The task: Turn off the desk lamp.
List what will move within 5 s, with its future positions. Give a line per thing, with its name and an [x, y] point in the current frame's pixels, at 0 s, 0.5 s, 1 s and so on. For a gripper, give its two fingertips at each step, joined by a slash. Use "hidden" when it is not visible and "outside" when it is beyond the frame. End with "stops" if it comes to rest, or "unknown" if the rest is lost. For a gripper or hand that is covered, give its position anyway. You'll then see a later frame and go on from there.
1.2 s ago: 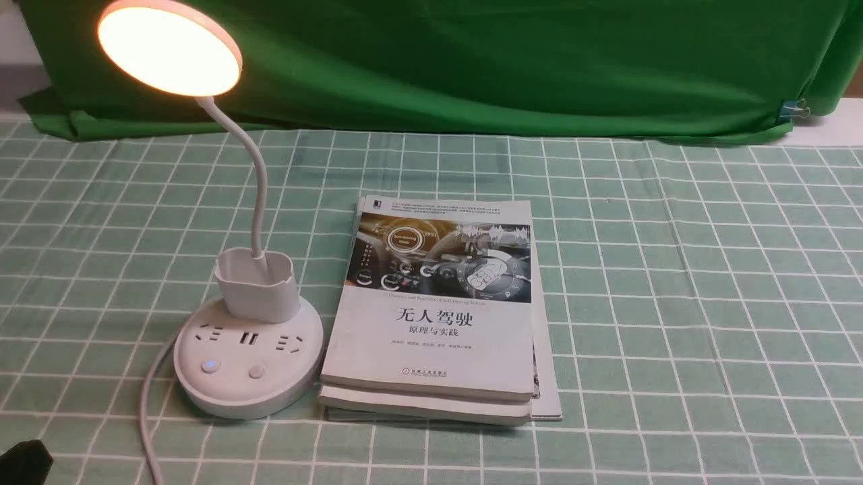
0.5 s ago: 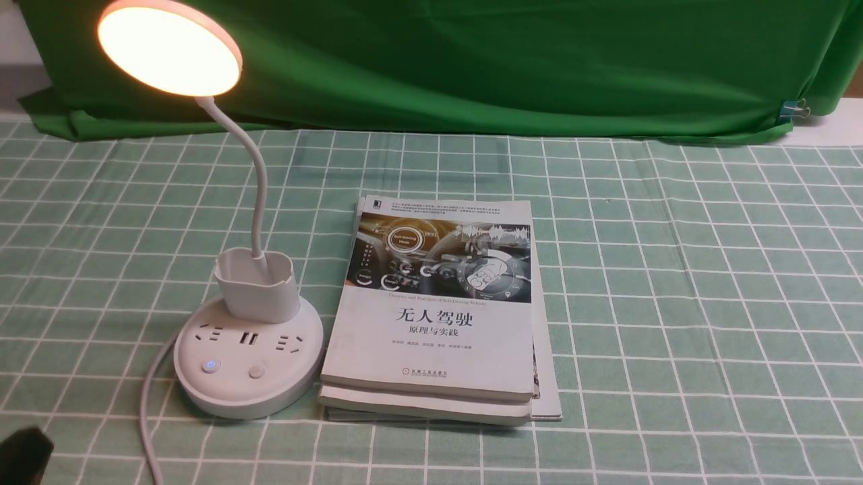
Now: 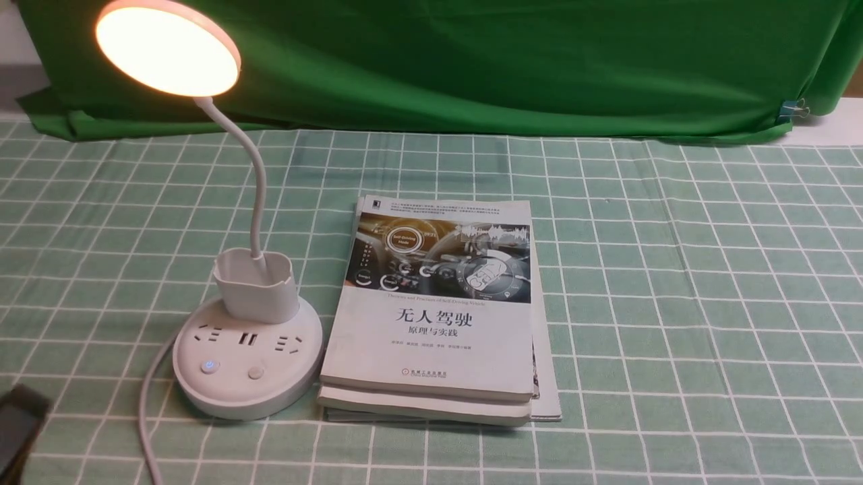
robot's left gripper: [12, 403]/[12, 403] [109, 417]/[109, 417] [240, 384]/[240, 384] [262, 375]/[262, 375] [258, 365]/[258, 365] [261, 376]/[261, 376] [264, 351]/[264, 351] [261, 372]/[261, 372] [261, 356]/[261, 356] [261, 366]/[261, 366] [206, 291]/[206, 291]

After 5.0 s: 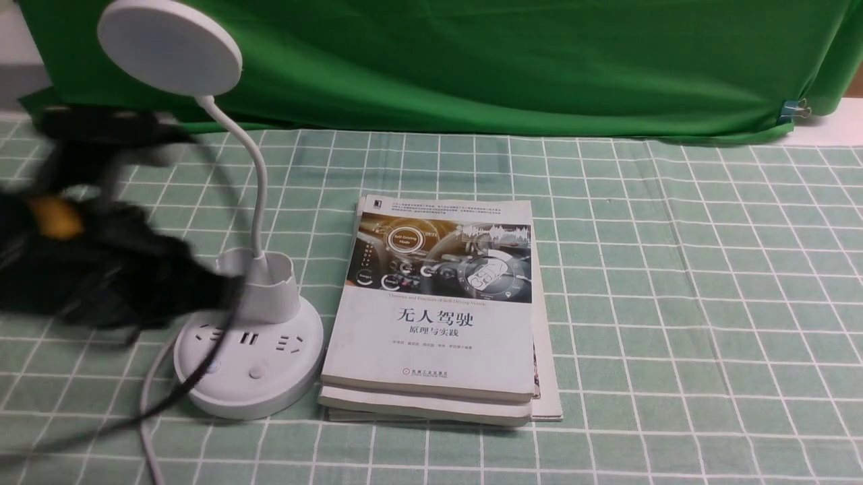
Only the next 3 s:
robot's left gripper: [206, 291]/[206, 291] [56, 360]/[56, 360] [36, 379]/[36, 379] [12, 398]/[12, 398] [21, 460]/[21, 460] stops

